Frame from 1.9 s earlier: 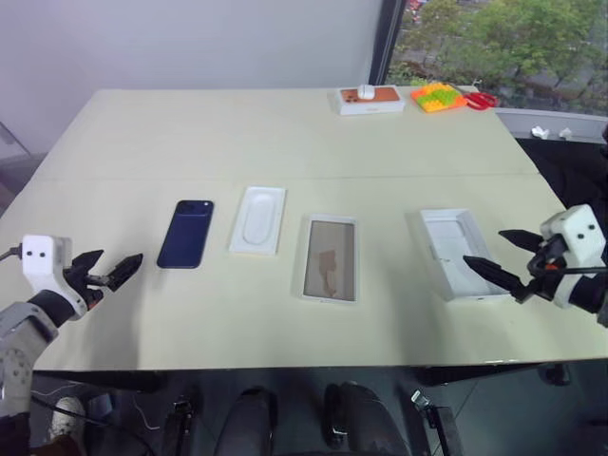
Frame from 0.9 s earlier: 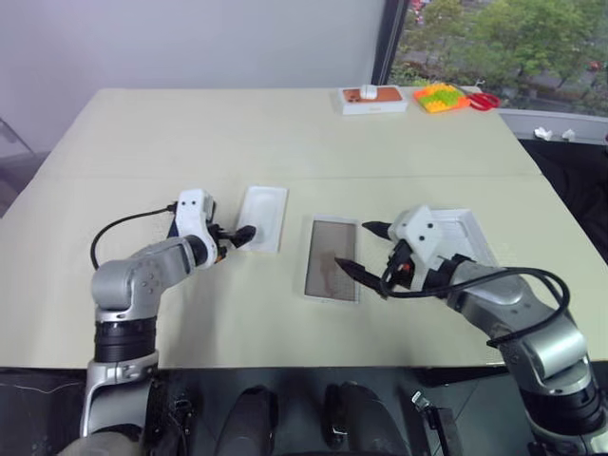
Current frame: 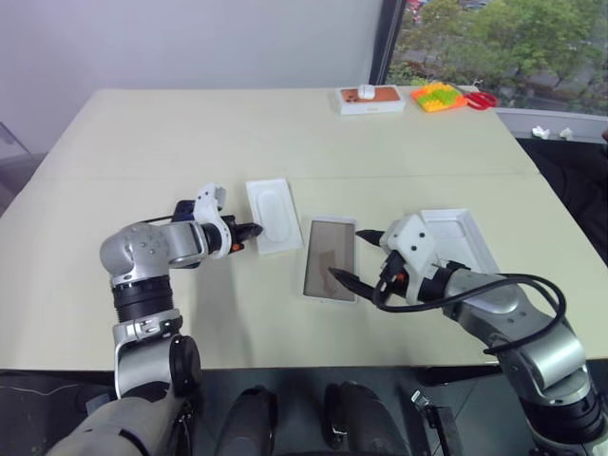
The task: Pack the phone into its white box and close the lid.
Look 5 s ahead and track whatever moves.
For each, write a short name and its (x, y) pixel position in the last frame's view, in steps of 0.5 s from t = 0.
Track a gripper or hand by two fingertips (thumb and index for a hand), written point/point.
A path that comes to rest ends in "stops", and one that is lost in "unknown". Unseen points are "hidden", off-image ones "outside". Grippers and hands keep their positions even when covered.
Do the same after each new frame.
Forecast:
white tray insert: (275, 216) (299, 224) (316, 238) (329, 253) (330, 256) (333, 256) (332, 256) (330, 256) (329, 268) (333, 269) (334, 269)
white box base with brown interior: (331, 259) (331, 259) (331, 259) (331, 259) (331, 259) (331, 259) (331, 259) (331, 259) (329, 271) (333, 271) (334, 272)
left gripper: (259, 231)/(263, 228) (280, 238)/(283, 235) (296, 248)/(301, 245) (311, 257)/(317, 255) (231, 202)/(259, 216) (249, 237)/(267, 265) (247, 249)/(264, 278) (251, 251)/(268, 280) (253, 252)/(269, 281) (251, 252)/(268, 281) (247, 251)/(265, 279)
right gripper: (355, 233)/(328, 269) (375, 225)/(348, 261) (386, 221)/(359, 256) (394, 219)/(366, 253) (354, 223)/(346, 235) (326, 235)/(325, 238) (328, 240)/(327, 244) (327, 271)/(326, 275) (322, 294)/(321, 297) (334, 256)/(333, 259) (337, 241)/(336, 245)

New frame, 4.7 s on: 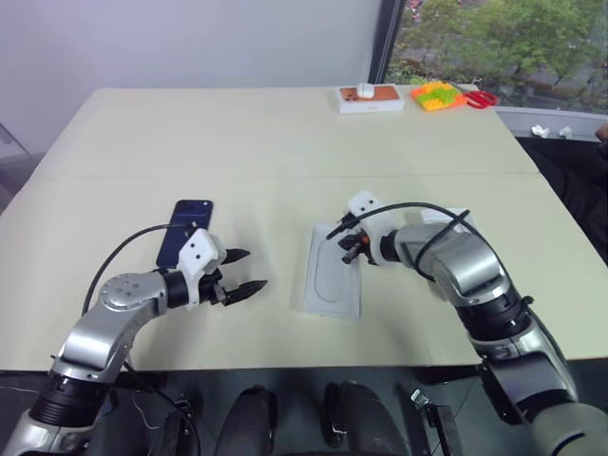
dark blue phone: (186, 234) (186, 234) (186, 234) (185, 234) (184, 234) (211, 237) (238, 237) (243, 235) (237, 234) stops
left gripper: (251, 253)/(267, 281) (245, 250)/(263, 277) (219, 230)/(243, 251) (190, 231)/(215, 236) (161, 233)/(187, 220) (193, 240)/(217, 232) (226, 246)/(244, 239) (228, 251)/(248, 239) (233, 252)/(251, 244) (229, 250)/(249, 241) (229, 252)/(241, 247)
right gripper: (339, 240)/(338, 244) (335, 242)/(334, 246) (319, 245)/(318, 248) (308, 242)/(307, 245) (296, 239)/(295, 242) (280, 241)/(279, 245) (260, 246)/(259, 250) (257, 250)/(257, 254) (249, 257)/(248, 261) (252, 255)/(251, 258) (263, 253)/(262, 256)
person's hand: outside outside outside outside (530, 126)/(528, 114) (522, 139)/(520, 133) (527, 149)/(525, 144) outside outside (549, 168)/(541, 163) (557, 169)/(551, 163)

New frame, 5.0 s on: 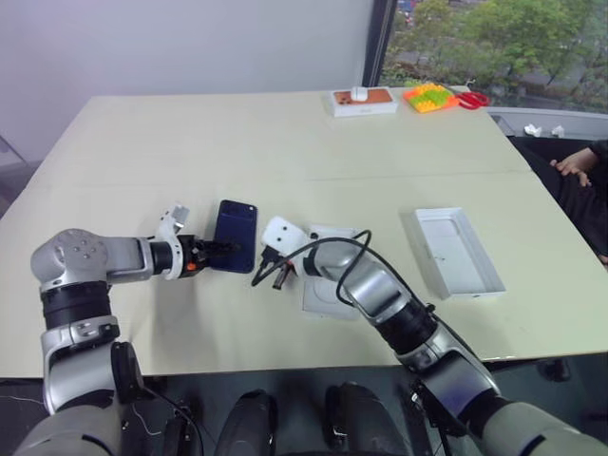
white tray insert: (332, 270) (339, 269) (344, 268) stops
dark blue phone: (234, 237) (257, 222) (297, 217) (314, 236) (332, 256) (340, 268) (341, 269) stops
white box base with brown interior: (332, 273) (339, 271) stops
left gripper: (229, 252)/(241, 247) (247, 243)/(255, 239) (286, 240)/(291, 236) (305, 257)/(314, 253) (323, 273)/(337, 269) (331, 282)/(354, 278) (268, 266)/(287, 270) (255, 238)/(275, 270) (271, 250)/(285, 286) (266, 255)/(279, 293) (262, 243)/(275, 281)
right gripper: (263, 253)/(262, 256) (294, 233)/(293, 237) (335, 221)/(334, 224) (357, 227)/(356, 231) (379, 234)/(378, 237) (392, 237)/(391, 240) (387, 236)/(386, 238) (342, 250)/(341, 253) (311, 255)/(310, 258) (321, 256)/(320, 260) (352, 243)/(351, 246)

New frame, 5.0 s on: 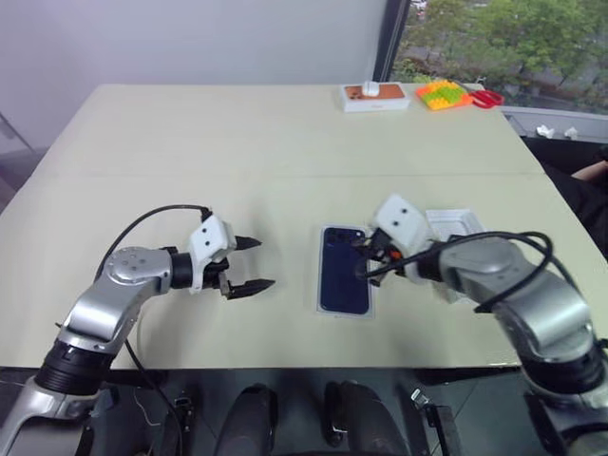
white tray insert: (345, 270) (343, 270) (345, 270) (354, 269) (364, 267) (366, 267) (364, 267) stops
dark blue phone: (345, 270) (343, 270) (345, 270) (354, 269) (364, 267) (366, 267) (364, 267) stops
white box base with brown interior: (344, 272) (344, 272) (345, 272) (354, 270) (364, 269) (366, 269) (365, 269) stops
white box lid with blue phone picture: (464, 254) (464, 254) (464, 254) (467, 255) (467, 255) (467, 255) (465, 254) (462, 223) (328, 208) (308, 242) (318, 254)
left gripper: (262, 243)/(275, 281) (269, 246)/(282, 277) (302, 269)/(305, 274) (324, 276)/(325, 280) (335, 277)/(336, 281) (310, 268)/(311, 271) (307, 279)/(308, 282) (299, 268)/(300, 271) (275, 235)/(276, 238) (275, 228)/(276, 231) (304, 237)/(305, 240)
right gripper: (352, 243)/(351, 246) (403, 257)/(402, 260) (380, 268)/(379, 272) (380, 271)/(379, 274) (397, 270)/(396, 274) (432, 252)/(436, 260) (434, 257)/(437, 262) (433, 232)/(435, 236) (313, 217)/(316, 221) (296, 233)/(303, 240) (325, 220)/(337, 241)

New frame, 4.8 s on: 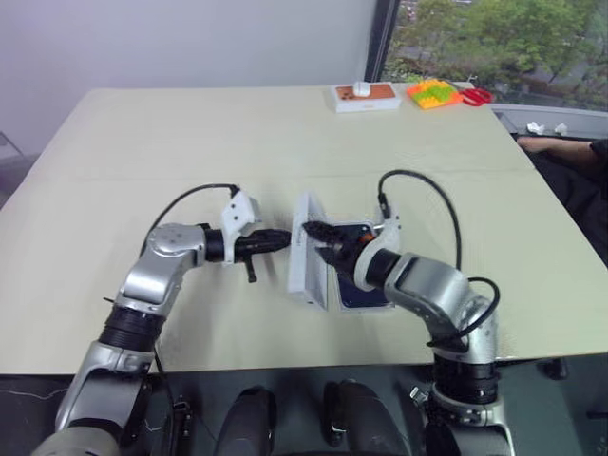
white box lid with blue phone picture: (309, 250) (331, 259) (345, 264) (349, 264) (358, 264) (364, 263) (368, 263) stops
left gripper: (291, 236)/(291, 239) (325, 239)/(325, 242) (306, 247)/(306, 249) (305, 266)/(305, 268) (326, 272)/(327, 275) (333, 268)/(334, 271) (337, 265)/(338, 268) (338, 267)/(339, 270) (338, 239)/(339, 242) (309, 221)/(310, 224) (261, 224)/(262, 226)
right gripper: (302, 224)/(316, 249) (359, 215)/(367, 230) (390, 227)/(392, 234) (387, 252)/(386, 256) (383, 260)/(382, 264) (388, 259)/(387, 263) (393, 260)/(392, 263) (395, 261)/(394, 265) (396, 268)/(395, 271) (411, 258)/(411, 262) (434, 235)/(435, 238)
person's hand: (522, 146)/(517, 140) (509, 131)/(505, 121) (510, 127)/(504, 115) (511, 124)/(504, 114) (508, 121)/(501, 112) (508, 121)/(501, 111) (508, 121)/(501, 111) (508, 121)/(502, 111) (509, 121)/(502, 112) outside outside

